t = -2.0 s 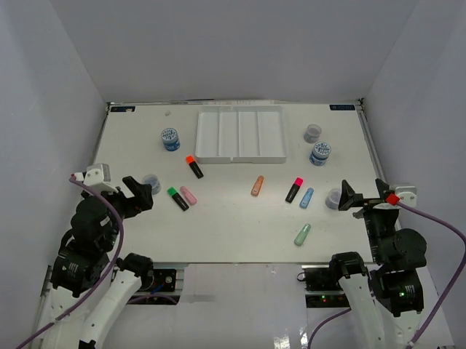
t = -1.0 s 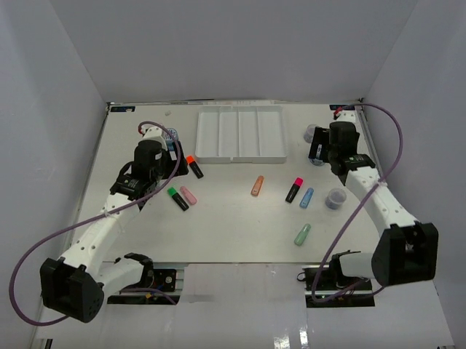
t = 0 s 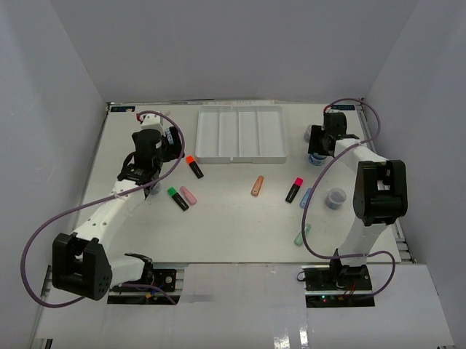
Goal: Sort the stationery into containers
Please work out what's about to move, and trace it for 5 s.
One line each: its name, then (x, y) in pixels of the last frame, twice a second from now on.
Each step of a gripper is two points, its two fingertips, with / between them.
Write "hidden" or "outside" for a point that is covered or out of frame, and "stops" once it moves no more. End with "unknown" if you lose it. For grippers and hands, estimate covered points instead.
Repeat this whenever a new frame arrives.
white divided tray: (241, 135) (241, 135) (241, 135) (241, 135) (241, 135) (241, 135) (241, 135) (243, 135) (251, 136) stops
blue jar with patterned lid: (318, 153) (299, 116) (282, 114) (273, 119) stops
blue jar with patterned lid: (170, 139) (170, 139) (170, 139) (170, 139) (170, 139) (170, 139) (171, 139) (178, 138) (211, 131) (242, 137) (272, 144)
left gripper: (153, 130)/(175, 127) (156, 133)/(178, 130) (159, 135)/(181, 133) (161, 136)/(183, 134) (162, 137)/(183, 134) (159, 137)/(181, 133) (162, 140)/(182, 136) (170, 141)/(187, 137) (203, 135)/(219, 136) (234, 140)/(249, 141) (264, 145)/(279, 147)
right gripper: (310, 152)/(327, 155) (292, 123)/(308, 121) (276, 124)/(291, 120) (268, 128)/(282, 124) (265, 128)/(283, 123) (288, 126)/(309, 125) (298, 162)/(315, 161) (300, 178)/(317, 177) (302, 185)/(319, 183) (303, 192)/(320, 190) (304, 199)/(321, 197)

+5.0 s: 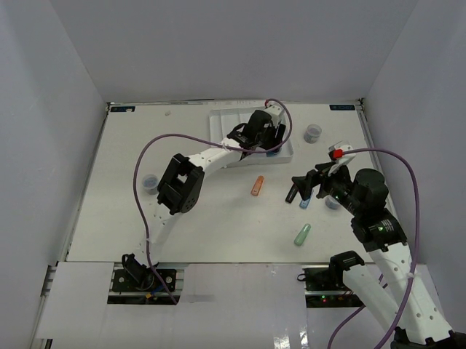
clear jar of paper clips: (335, 198) (335, 198) (335, 198) (335, 198) (323, 164) (300, 136) (258, 121) (251, 122) stops
left gripper: (265, 145)/(280, 148) (261, 139)/(280, 143) (213, 136)/(234, 137) (154, 133)/(175, 130) (153, 133)/(175, 130) (154, 134)/(176, 131) (156, 135)/(177, 132) stops
right gripper: (304, 199)/(321, 197) (306, 193)/(324, 194) (313, 192)/(334, 199) (322, 194)/(345, 206) (312, 167)/(331, 173) (292, 143)/(308, 144) (255, 129)/(268, 125) (248, 129)/(261, 124) (245, 132)/(262, 126) (267, 131)/(287, 128) (293, 130)/(316, 131)

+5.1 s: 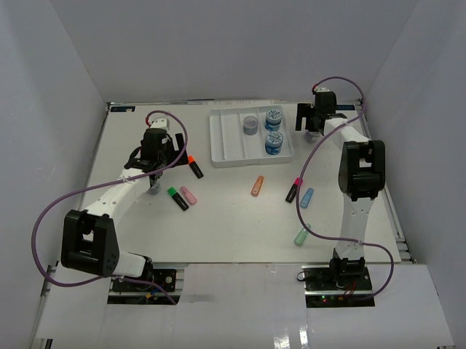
clear jar of paper clips: (312, 133) (312, 133) (311, 134) (311, 134) (310, 134) (309, 134) hidden (252, 140) (253, 132) stops
left gripper: (157, 137)/(179, 134) (158, 137)/(179, 134) (158, 138)/(180, 135) (159, 138)/(180, 135) (159, 138)/(181, 135) (159, 138)/(181, 135) (159, 138)/(181, 135) (159, 138)/(181, 135) (159, 138)/(181, 135) (158, 139)/(179, 136) (142, 144)/(163, 139)
right gripper: (298, 129)/(321, 132) (298, 130)/(321, 132) (298, 131)/(321, 133) (298, 131)/(321, 133) (300, 135)/(319, 135) (289, 130)/(304, 129) (262, 127)/(276, 123) (249, 142)/(263, 136) (248, 137)/(262, 132) (247, 137)/(265, 130) (270, 137)/(287, 133)

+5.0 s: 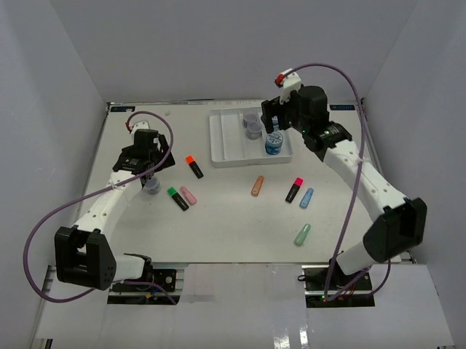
clear jar of paper clips: (151, 184) (151, 184) (151, 184) (151, 185) hidden hidden (253, 148) stops
left gripper: (142, 140)/(163, 135) (143, 183)/(165, 171) (143, 186)/(165, 174) (162, 177)/(179, 170) (202, 150)/(218, 150) (230, 144)/(245, 146) (241, 148)/(256, 151) (225, 156)/(243, 153) (192, 166)/(212, 153) (159, 210)/(186, 189) (164, 211)/(188, 192)
right gripper: (269, 132)/(285, 128) (285, 181)/(301, 178) (288, 195)/(305, 190) (289, 198)/(305, 194) (290, 201)/(306, 197) (291, 204)/(307, 201) (291, 206)/(307, 202) (293, 209)/(308, 204) (295, 211)/(310, 207) (294, 214)/(309, 211) (294, 215)/(309, 212)

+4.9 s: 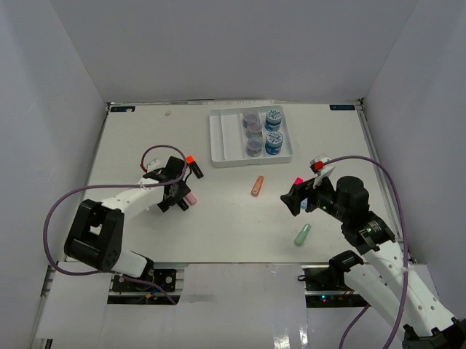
green-capped black highlighter: (178, 198) (173, 201) (189, 155) (228, 137) (235, 140) (232, 144) (228, 145) stops
orange-capped black highlighter: (194, 167) (194, 167) (194, 167) (194, 167) (194, 167) (194, 167) (194, 167) (194, 166) (193, 165) (204, 153) (232, 129)
left gripper: (163, 211)/(189, 191) (167, 209)/(181, 198) (186, 161)/(196, 156) (223, 141)/(234, 139) (229, 139)/(239, 137) (219, 144)/(234, 139) (193, 162)/(217, 150) (179, 174)/(204, 160) (183, 171)/(201, 161) (196, 157)/(210, 152) (225, 134)/(237, 130)

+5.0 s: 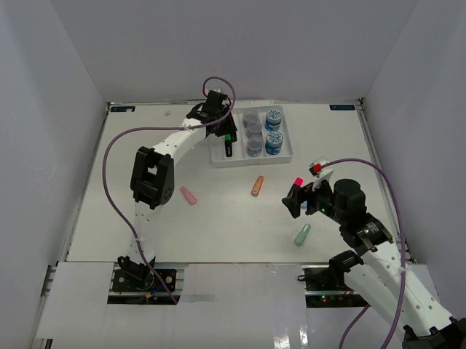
orange-capped black highlighter: (232, 129) (238, 142) stops
pink-capped black highlighter: (294, 190) (294, 190) (294, 190) (295, 190) (275, 165) (243, 142) (235, 145) (234, 149) stops
left gripper: (226, 134)/(237, 130) (210, 141)/(236, 134) (176, 138)/(199, 134) (153, 135)/(174, 132) (153, 135)/(174, 131) (154, 135)/(175, 132) (151, 140)/(172, 136) (154, 177)/(181, 165) (166, 208)/(195, 191) (176, 204)/(195, 193) (184, 195)/(198, 188)
right gripper: (295, 217)/(309, 214) (292, 211)/(309, 210) (285, 198)/(308, 201) (285, 191)/(302, 195) (270, 170)/(281, 171) (239, 146)/(249, 145) (231, 143)/(247, 142) (254, 160)/(271, 159) (281, 184)/(297, 185) (288, 195)/(303, 195) (292, 201)/(307, 202)

